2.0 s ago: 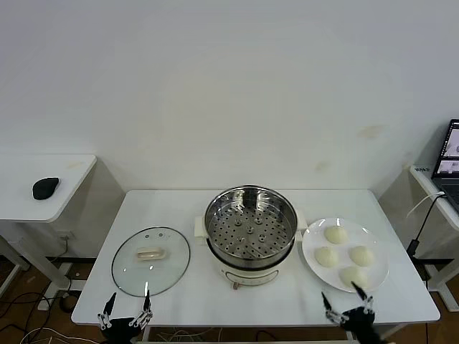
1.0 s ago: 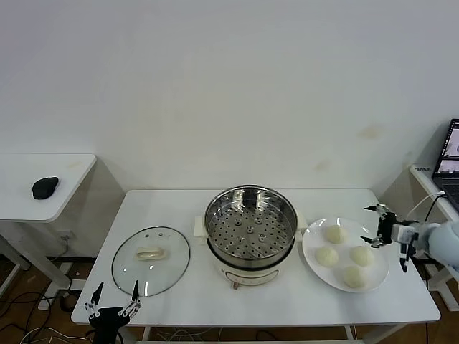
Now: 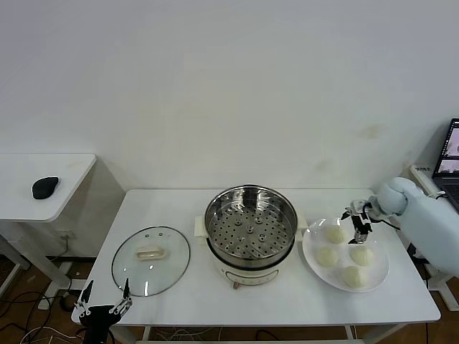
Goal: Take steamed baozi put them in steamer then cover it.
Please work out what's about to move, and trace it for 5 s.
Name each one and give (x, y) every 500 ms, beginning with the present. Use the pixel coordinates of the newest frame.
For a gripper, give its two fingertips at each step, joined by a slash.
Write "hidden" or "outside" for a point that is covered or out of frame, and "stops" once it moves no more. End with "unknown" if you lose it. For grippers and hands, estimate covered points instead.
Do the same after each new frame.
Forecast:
white baozi: (336, 234) (336, 234) (336, 234) (338, 229) (334, 204) (306, 182) (264, 188) (249, 201) (246, 205) stops
robot's left gripper: (93, 282)/(128, 281) (93, 282)/(127, 280) (93, 282)/(127, 279) (94, 281)/(129, 279) (96, 281)/(131, 279) (105, 278)/(138, 276) (103, 279)/(136, 278) (96, 279)/(129, 276) (93, 278)/(127, 275) (94, 273)/(128, 270) (95, 268)/(129, 267)
robot's right gripper: (344, 223)/(350, 245) (339, 225)/(346, 247) (337, 229)/(342, 245) (339, 226)/(343, 241) (341, 194)/(345, 211) (295, 172)/(302, 190) (253, 187)/(266, 201) (244, 200)/(259, 209) (237, 199)/(259, 209) (259, 185)/(280, 204) (320, 195)/(333, 221)

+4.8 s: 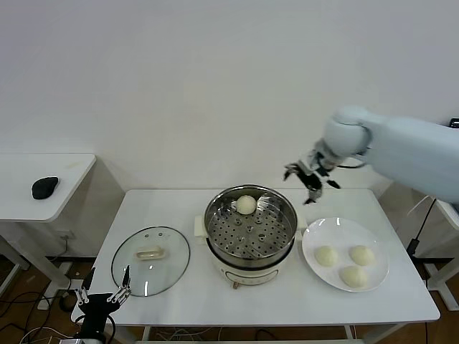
white baozi: (326, 256) (326, 256) (326, 256) (326, 256) (328, 254) (330, 251) (306, 228) (277, 199) (247, 208) (227, 221) (225, 224)
robot's left gripper: (94, 270)/(128, 268) (94, 268)/(127, 266) (93, 268)/(126, 267) (93, 270)/(127, 269) (92, 270)/(125, 269) (91, 269)/(125, 268) (99, 265)/(132, 264) (96, 262)/(130, 261) (89, 262)/(124, 261) stops
robot's right gripper: (298, 186)/(314, 210) (335, 213)/(346, 240) (341, 233)/(350, 259) (333, 244)/(341, 269) (327, 250)/(333, 270) (329, 247)/(335, 264) (334, 210)/(338, 229) (279, 185)/(282, 205) (240, 203)/(241, 223) (229, 215)/(229, 236) (234, 206)/(235, 231)

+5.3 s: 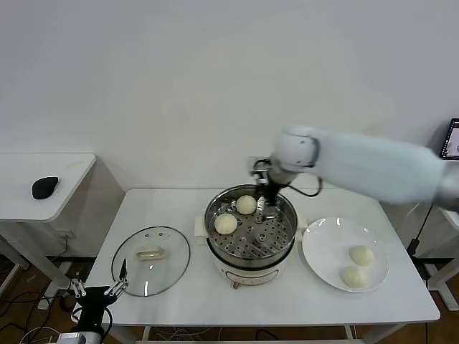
white baozi: (354, 277) (354, 277) (354, 277) (354, 275) (354, 266) (355, 257) (346, 219) (290, 195) (253, 220) (245, 237) (248, 244)
robot's left gripper: (90, 262)/(125, 261) (90, 263)/(125, 262) (89, 263)/(124, 262) (88, 265)/(122, 264) (87, 265)/(122, 263) (88, 263)/(122, 262) (87, 259)/(122, 259) (85, 259)/(120, 258) (78, 261)/(114, 258) stops
robot's right gripper: (263, 197)/(268, 223) (328, 212)/(339, 239) (359, 248)/(370, 276) (359, 263)/(369, 290) (356, 269)/(363, 289) (356, 262)/(362, 280) (349, 211)/(352, 229) (291, 188)/(297, 207) (249, 214)/(262, 229) (240, 235)/(258, 245) (240, 235)/(266, 245)

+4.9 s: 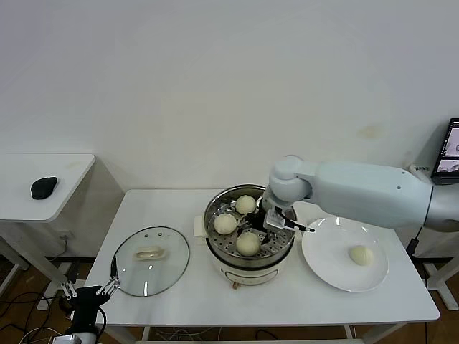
white baozi: (361, 255) (361, 255) (361, 255) (361, 255) (361, 255) (362, 254) (363, 253) (361, 220) (307, 188) (294, 199) (280, 211)
robot's left gripper: (79, 262)/(115, 259) (80, 260)/(115, 257) (83, 257)/(119, 256) (86, 259)/(122, 258) (82, 261)/(118, 260) (81, 262)/(117, 261) (80, 263)/(116, 261) (86, 258)/(121, 257) (90, 257)/(125, 256) (85, 259)/(120, 257) (83, 259)/(119, 257)
robot's right gripper: (240, 238)/(264, 247) (250, 215)/(275, 231) (312, 198)/(327, 224) (361, 221)/(371, 247) (371, 239)/(379, 264) (364, 246)/(370, 270) (364, 247)/(369, 264) (361, 213)/(364, 231) (309, 181)/(310, 200) (275, 198)/(275, 217) (271, 214)/(271, 232)

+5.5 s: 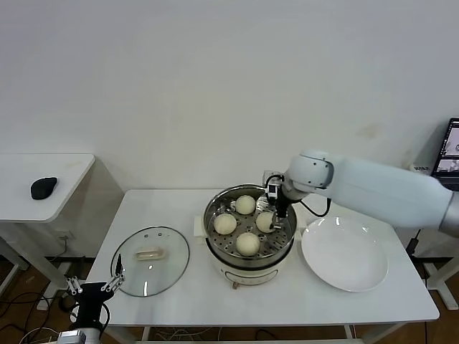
glass lid with cream handle: (151, 262) (151, 262) (151, 262) (151, 262) (151, 262) (151, 262) (151, 261) (151, 261) (150, 261) (144, 259) (131, 254)
robot's left gripper: (85, 258)/(120, 256) (89, 258)/(124, 256) (89, 264)/(124, 261) (84, 259)/(120, 262) (109, 262)/(127, 278) (131, 248)/(139, 264) (141, 236)/(147, 253) (145, 232)/(150, 249) (146, 233)/(149, 244) (148, 239)/(148, 241) (130, 233)/(131, 234)
robot's right gripper: (274, 205)/(273, 230) (283, 191)/(276, 218) (292, 180)/(273, 204) (361, 222)/(332, 233) (430, 252)/(394, 253) (451, 273)/(411, 270) (453, 282)/(413, 277) (450, 285)/(411, 280) (441, 287)/(403, 282) (431, 286)/(393, 283) (418, 284)/(382, 283)

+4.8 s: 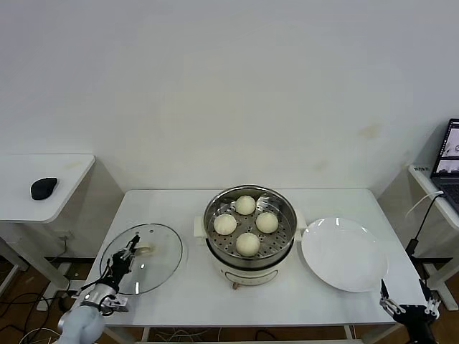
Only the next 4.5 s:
glass lid with cream handle: (141, 259) (127, 242) (156, 223) (199, 216) (235, 218) (246, 220) (250, 222) stops
robot's left gripper: (140, 237)/(141, 238) (116, 219)/(117, 221) (154, 194)/(155, 196) (199, 186)/(200, 188) (237, 186)/(237, 188) (248, 193)/(248, 195) (251, 195)/(251, 197) (251, 193)/(251, 201) (249, 196)/(253, 217) (183, 221)/(209, 239)
robot's right gripper: (425, 284)/(388, 283) (408, 282)/(373, 282) (391, 280)/(358, 281) (379, 279)/(347, 281) (374, 282)/(343, 284) (371, 282)/(340, 285) (371, 283)/(339, 285) (369, 283)/(338, 286) (366, 284)/(335, 287) (359, 281)/(328, 286)

